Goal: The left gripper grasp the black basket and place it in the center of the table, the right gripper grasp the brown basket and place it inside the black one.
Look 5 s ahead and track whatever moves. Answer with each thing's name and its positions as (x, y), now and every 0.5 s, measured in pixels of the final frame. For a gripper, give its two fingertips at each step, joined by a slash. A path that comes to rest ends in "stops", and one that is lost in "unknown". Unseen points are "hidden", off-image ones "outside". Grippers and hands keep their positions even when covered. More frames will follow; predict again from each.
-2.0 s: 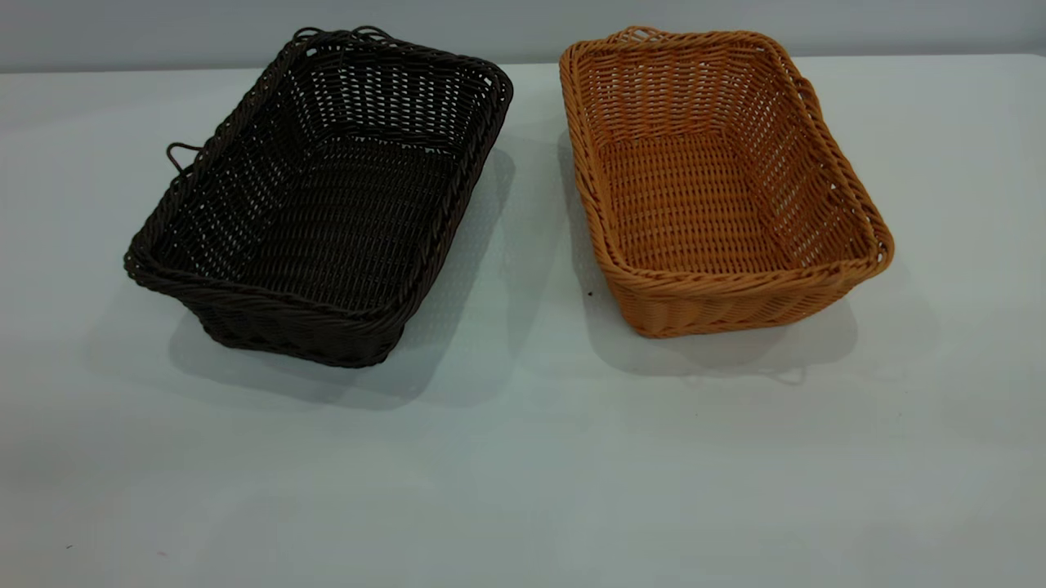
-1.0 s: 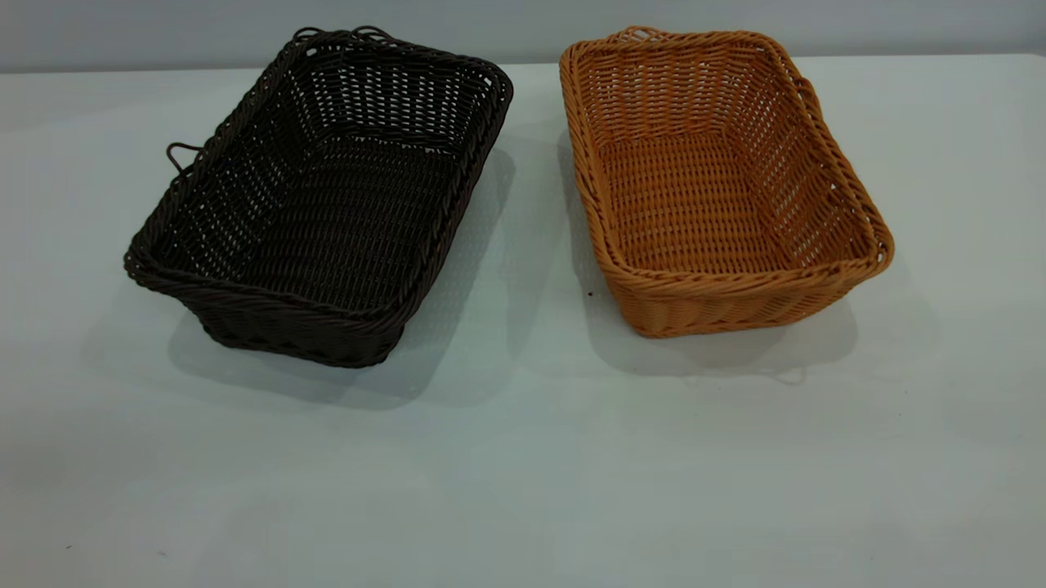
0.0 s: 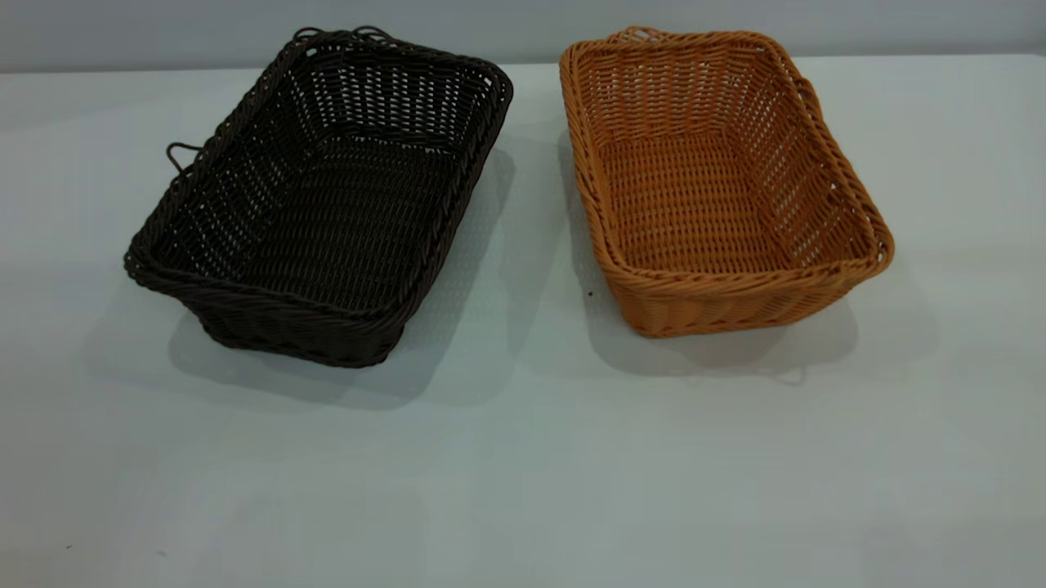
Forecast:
black wicker basket: (324, 199) (324, 199) (324, 199) (324, 199) (324, 199) (324, 199) (326, 199) (324, 205) (345, 235) (405, 282) (431, 299)
brown wicker basket: (717, 183) (717, 183) (717, 183) (717, 183) (717, 183) (717, 183) (713, 185) (726, 128) (770, 54) (811, 31) (838, 14)
robot's left gripper: outside outside outside outside outside/(65, 59) (129, 126)/(191, 126) (215, 209)/(263, 213) (232, 209)/(240, 210) (266, 209)/(271, 213) (409, 214)/(408, 221) (425, 214)/(425, 224)
robot's right gripper: outside (933, 111)/(1007, 212) (630, 252)/(678, 353) (611, 239)/(643, 315) (660, 306)/(675, 367) (669, 310)/(677, 360) (677, 317)/(683, 350) (706, 286)/(708, 294) (804, 151)/(808, 160) (871, 107)/(874, 118) (891, 66)/(894, 78)

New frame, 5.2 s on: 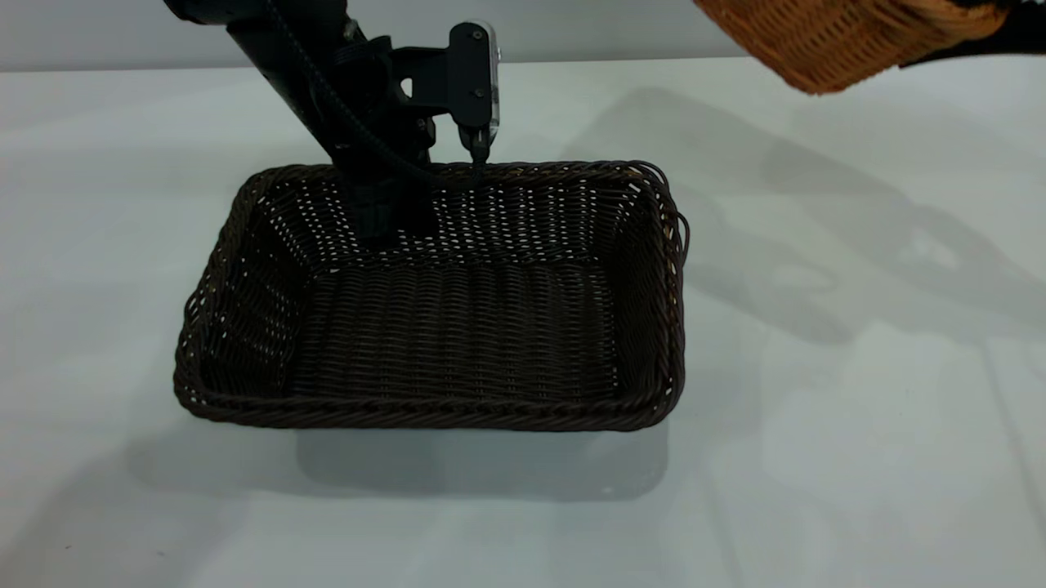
brown wicker basket: (847, 8) (839, 7) (655, 88) (470, 170) (421, 205) (431, 242) (441, 250) (449, 253) stops
robot's left gripper: (431, 204)/(431, 229) (422, 37)/(422, 89) outside outside stops
robot's right gripper: (896, 37)/(899, 48) (903, 5)/(906, 16) (717, 139)/(724, 147) (671, 239)/(681, 243) (640, 272)/(650, 275) (648, 301)/(658, 304) (660, 296)/(683, 302) (674, 305)/(760, 310) (713, 134)/(797, 142) outside outside

